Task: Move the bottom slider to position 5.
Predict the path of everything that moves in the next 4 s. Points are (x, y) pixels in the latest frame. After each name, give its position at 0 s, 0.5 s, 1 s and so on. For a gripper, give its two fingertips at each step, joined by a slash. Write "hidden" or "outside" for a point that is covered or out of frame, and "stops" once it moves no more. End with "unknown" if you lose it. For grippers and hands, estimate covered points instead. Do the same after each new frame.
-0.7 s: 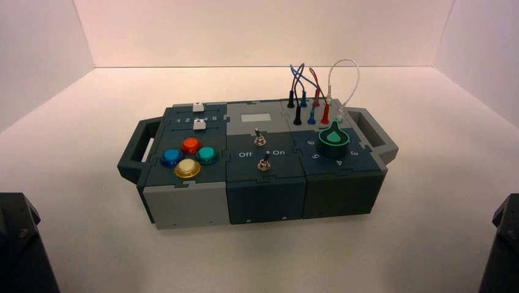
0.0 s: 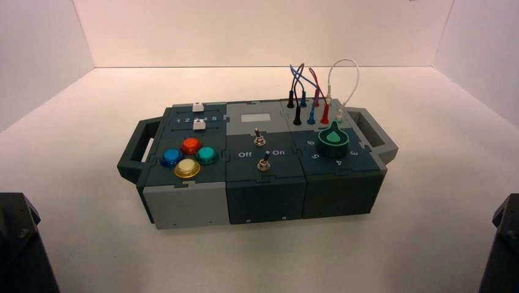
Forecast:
white slider knob: (200, 124) (200, 124) (200, 124) (200, 124) (200, 124) (200, 124) (200, 124) (205, 124) (211, 123)
robot's left gripper: outside (110, 15)/(110, 15) (139, 56)/(139, 56) (149, 84)/(149, 84) (161, 102)/(161, 102) (177, 111)/(177, 111) (192, 127)/(192, 127) (200, 121)/(200, 121) (207, 120)/(207, 120)
robot's right gripper: outside (420, 16)/(421, 16) (390, 24)/(390, 24) (370, 41)/(371, 41) stops

